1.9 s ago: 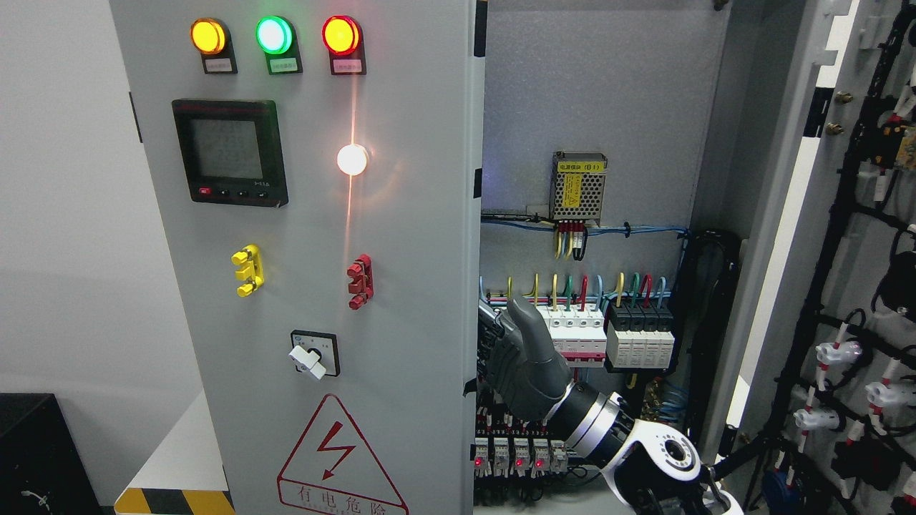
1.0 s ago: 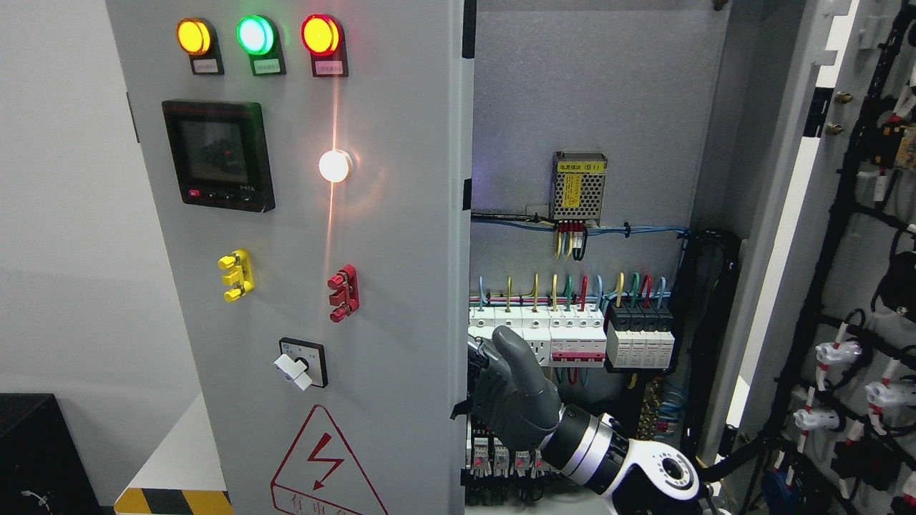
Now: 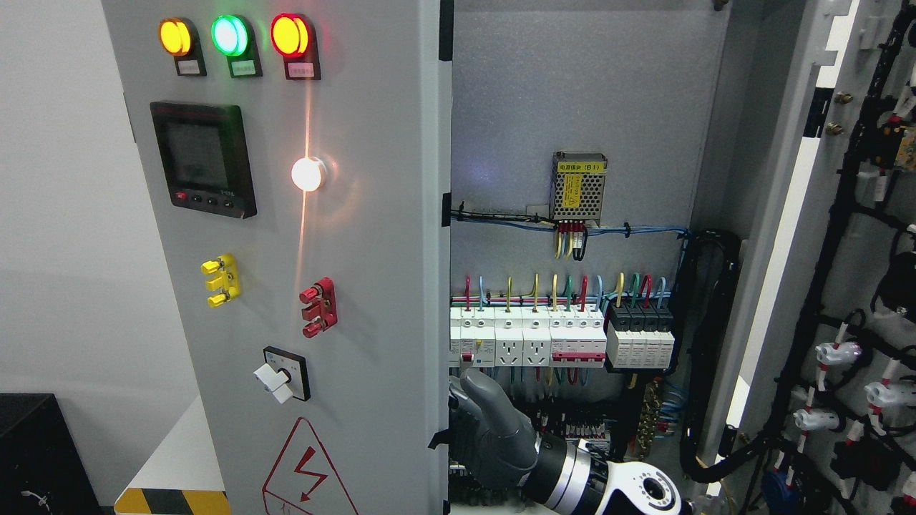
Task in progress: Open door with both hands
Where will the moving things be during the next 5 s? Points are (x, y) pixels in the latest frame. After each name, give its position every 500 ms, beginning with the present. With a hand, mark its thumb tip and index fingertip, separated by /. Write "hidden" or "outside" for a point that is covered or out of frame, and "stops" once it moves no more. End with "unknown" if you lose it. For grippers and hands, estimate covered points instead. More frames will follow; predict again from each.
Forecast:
grey cabinet door with meter and indicator lamps: (296, 257) (288, 257) (279, 257) (263, 257) (244, 257) (218, 257) (189, 257) (161, 257) (141, 257) (123, 257) (101, 257)
right robot hand: (467, 372)/(437, 376) (462, 389)/(429, 395) (458, 403)/(415, 411) (448, 429)/(393, 434) (430, 458)/(374, 461) outside outside outside outside outside outside

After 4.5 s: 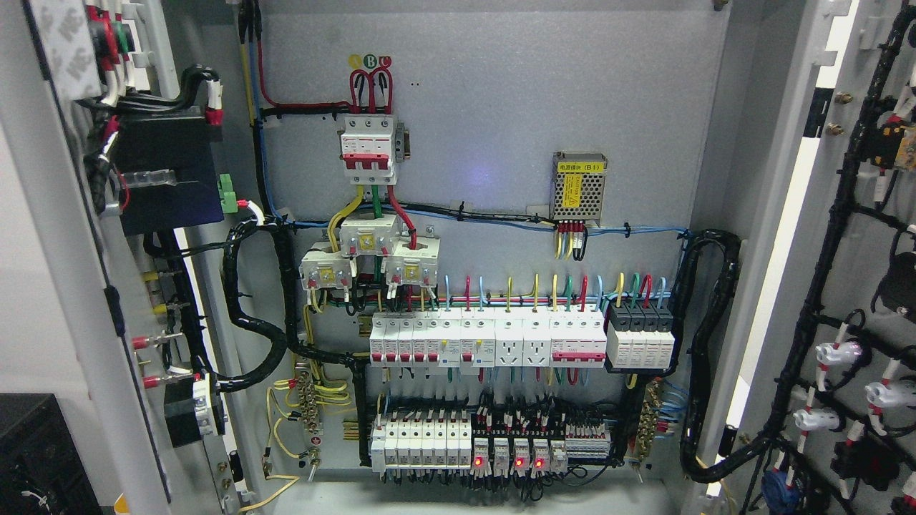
grey cabinet door with meter and indicator lamps: (123, 257) (100, 257) (92, 260) stops

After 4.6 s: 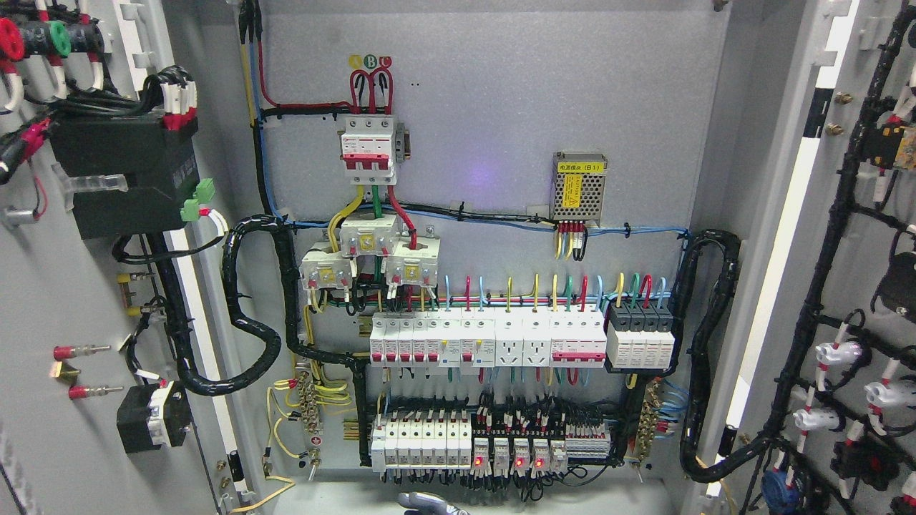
right robot hand: (409, 496)/(399, 499) outside outside outside outside outside outside outside (790, 497)/(778, 475) (830, 501)/(829, 482) (851, 474)/(842, 487)

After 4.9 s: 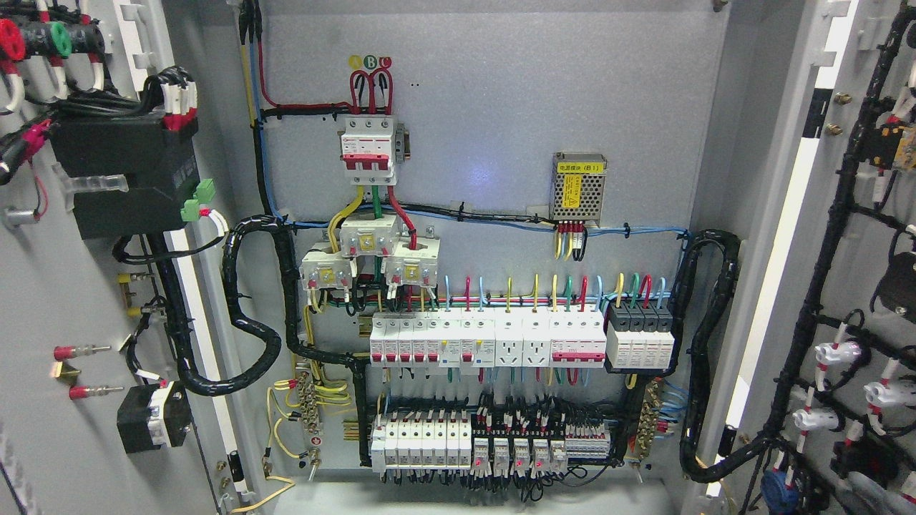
grey cabinet door with meter and indicator lamps: (87, 260) (86, 262) (85, 264) (84, 266) (82, 268) (81, 271) (79, 273) (78, 274) stops
left robot hand: outside outside (298, 512)/(295, 496) (263, 504)/(265, 490) (206, 490)/(215, 480) (148, 476)/(165, 470) (88, 469)/(108, 465) (34, 468)/(60, 469) (6, 482)/(33, 480) (1, 503)/(13, 492) outside

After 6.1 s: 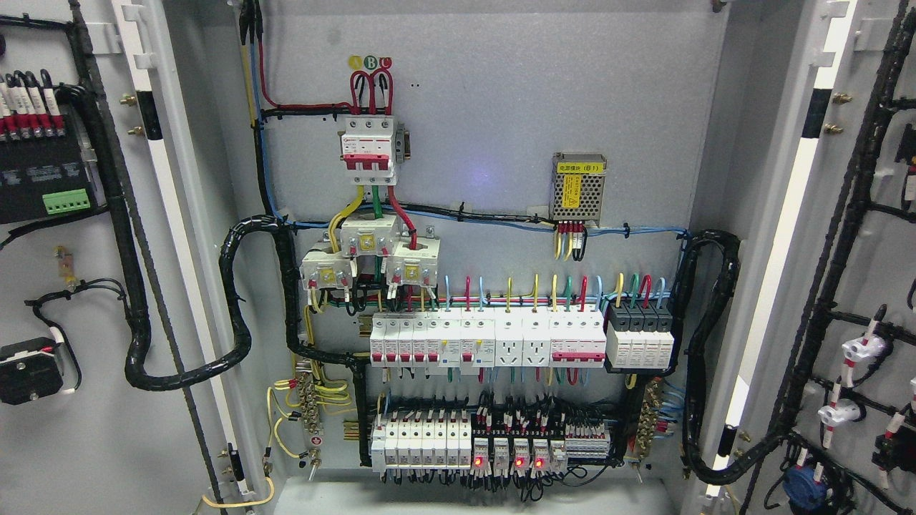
left robot hand: outside outside outside outside (8, 456)/(15, 474) (18, 443)/(22, 459) (16, 451)/(28, 459) (15, 458)/(33, 459) outside outside outside

